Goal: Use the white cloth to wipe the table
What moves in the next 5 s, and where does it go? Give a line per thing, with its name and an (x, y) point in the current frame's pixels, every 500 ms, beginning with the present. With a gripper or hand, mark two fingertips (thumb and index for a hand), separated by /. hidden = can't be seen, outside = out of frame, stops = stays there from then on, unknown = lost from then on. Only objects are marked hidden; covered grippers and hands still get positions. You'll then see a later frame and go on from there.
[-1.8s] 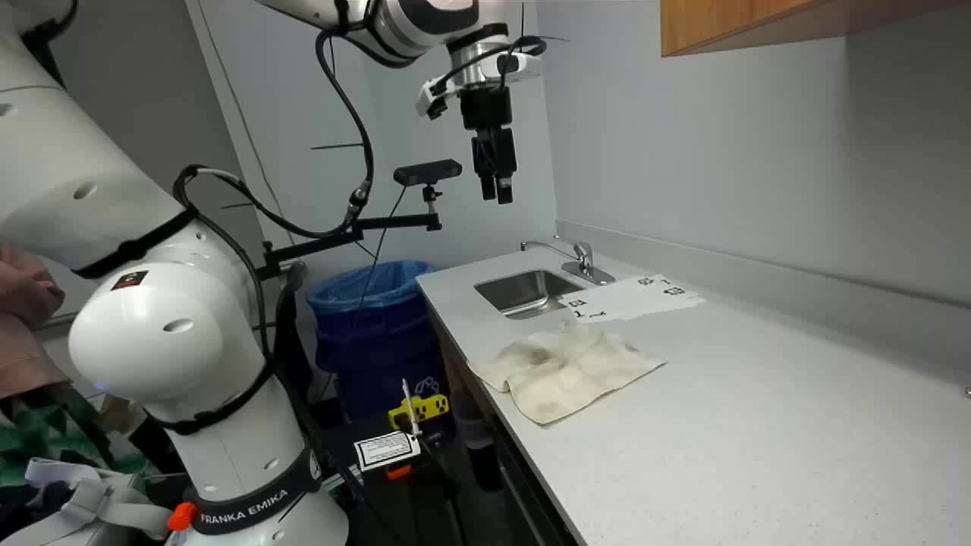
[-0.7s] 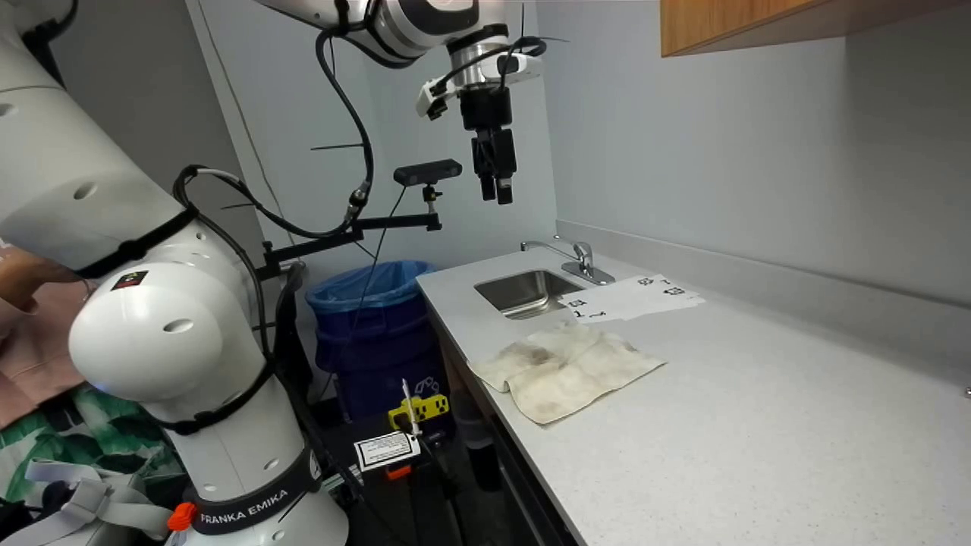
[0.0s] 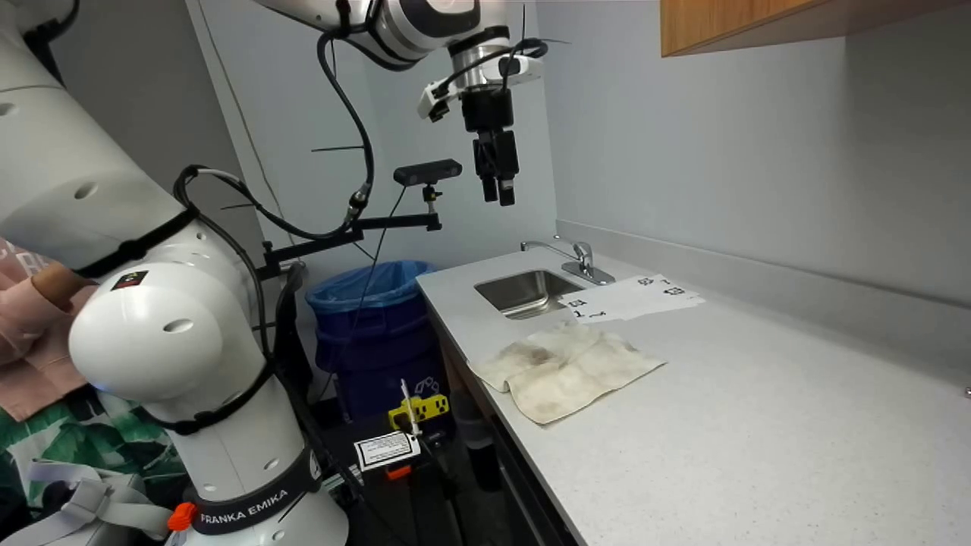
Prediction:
human hand on the left: (79, 270)/(91, 281) outside outside outside outside outside outside (79, 322)/(88, 333) outside outside outside
gripper: (509, 204)/(494, 201) (525, 223)/(507, 218) (534, 271)/(514, 261) (541, 312)/(520, 300) (542, 316)/(520, 303) (526, 335)/(511, 318) (522, 362)/(517, 337) (507, 378)/(511, 350) (495, 388)/(503, 359) (501, 377)/(513, 348) (512, 377)/(524, 346)

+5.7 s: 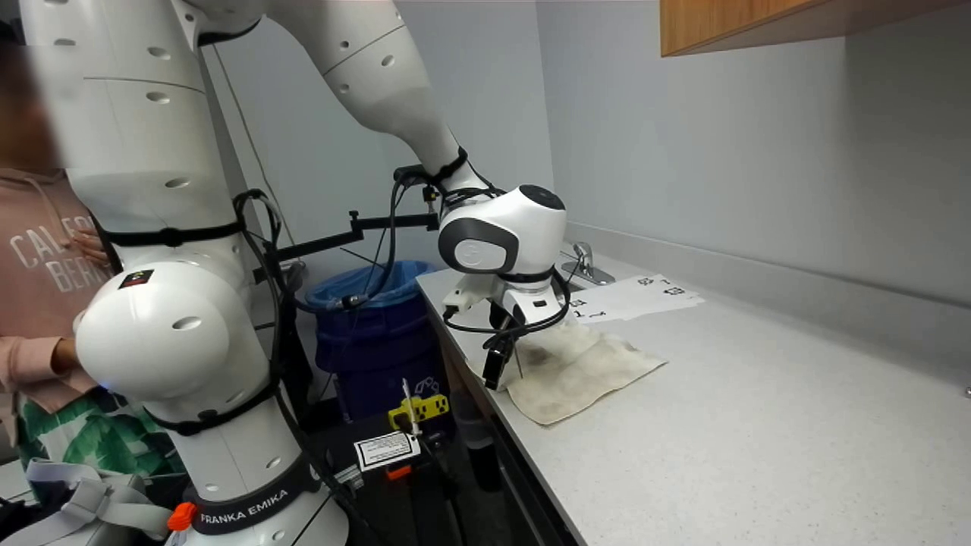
white cloth: (566, 370) (567, 370) (571, 368) (574, 365) (582, 359) (590, 351) (592, 345) (585, 335) (574, 321) (571, 310) (569, 299)
human hand on the left: (85, 335)/(94, 346) outside outside outside outside outside (65, 272)/(88, 284) (37, 229)/(77, 244) outside outside outside
gripper: (492, 387)/(506, 357) (501, 390)/(512, 359) (511, 389)/(522, 358) (519, 390)/(530, 359) (535, 384)/(541, 365) (555, 372)/(556, 370) (562, 354)/(563, 353) (558, 311)/(558, 310) (556, 269)/(555, 269) (556, 260)/(555, 259) (556, 248)/(556, 248)

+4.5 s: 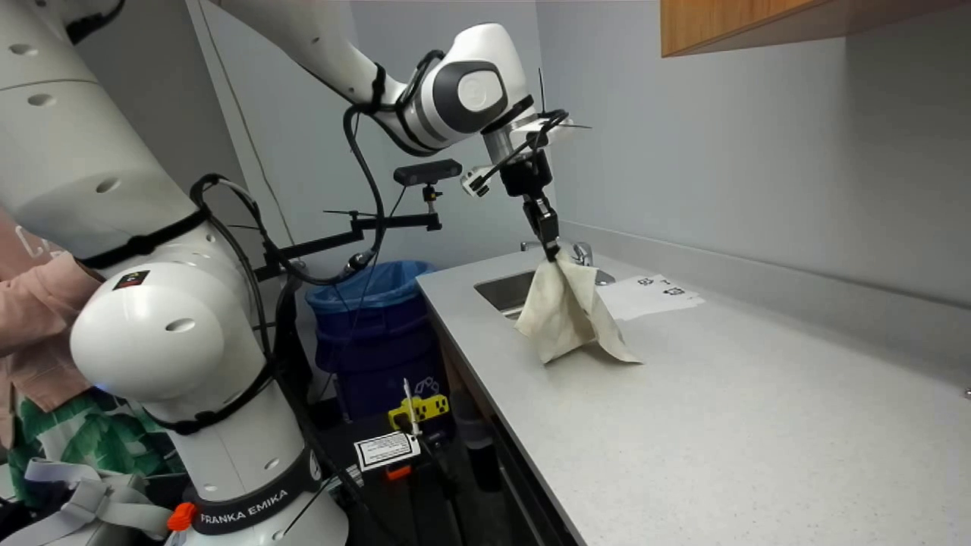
white cloth: (570, 309) (568, 300) (560, 325) (569, 342) (574, 348) (575, 349) (581, 351) (609, 360) (641, 375) (668, 392) (625, 365)
gripper: (556, 258)/(555, 258) (556, 248)/(555, 248) (552, 272)/(551, 272) (557, 317)/(556, 317) (574, 327)/(574, 327) (573, 336)/(572, 335) (584, 351)/(583, 351) (605, 356)/(604, 355) (656, 382)/(655, 381) (677, 399)/(676, 398) (628, 367)/(628, 366)

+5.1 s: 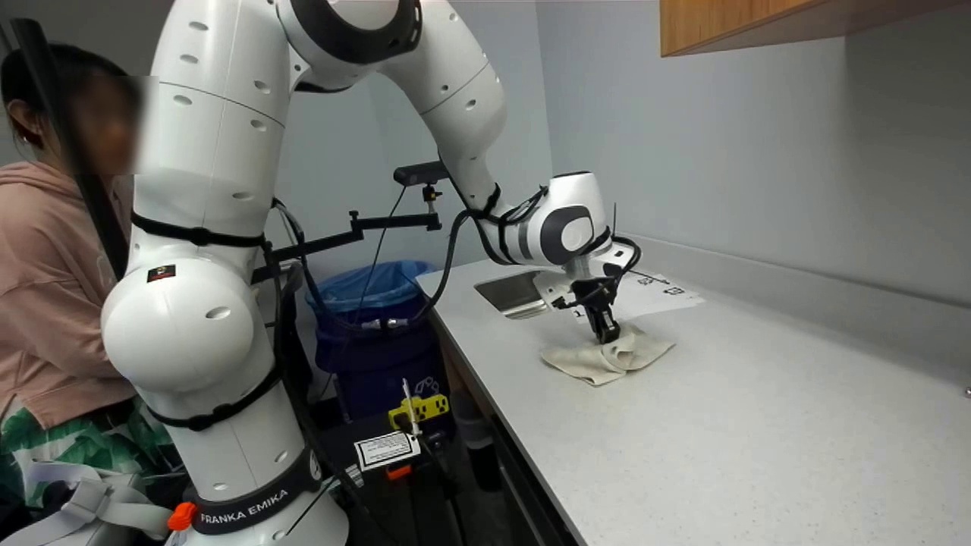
white cloth: (608, 355) (604, 349) (624, 357) (673, 386) (693, 405) (676, 392) (642, 369) (609, 348) (629, 360) (671, 387) (661, 389)
gripper: (608, 355)/(607, 355) (577, 339)/(576, 338) (625, 356)/(625, 355) (675, 387)/(674, 386) (699, 413)/(699, 413) (696, 411)/(696, 411) (640, 365)/(639, 365) (601, 346)/(601, 346) (627, 356)/(627, 356) (682, 392)/(681, 391) (685, 409)/(685, 409)

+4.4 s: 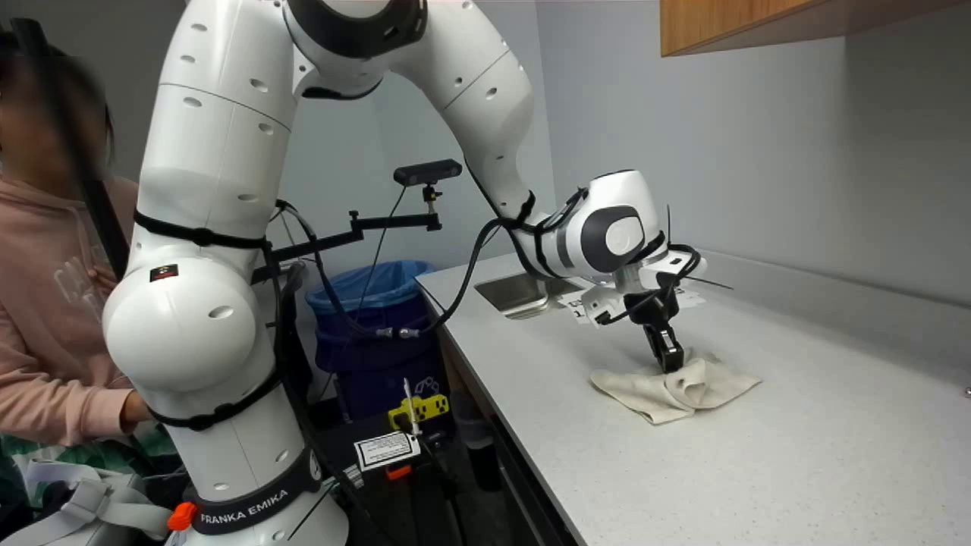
white cloth: (674, 387) (663, 388) (644, 385) (580, 356) (563, 356) (561, 351) (557, 341) (558, 335) (562, 338) (571, 355) (573, 361)
human hand on the left: (155, 394)/(164, 411) outside outside outside outside (121, 284)/(132, 294) outside (115, 264)/(126, 275) (100, 255)/(116, 270) (77, 238)/(101, 259) (61, 231)/(89, 257)
gripper: (675, 385)/(674, 384) (689, 410)/(689, 409) (644, 383)/(644, 382) (577, 352)/(577, 352) (565, 353)/(565, 352) (563, 331)/(563, 331) (559, 302)/(558, 301) (562, 293)/(550, 290) (570, 287)/(547, 284) (568, 278)/(547, 278) (550, 261)/(531, 262)

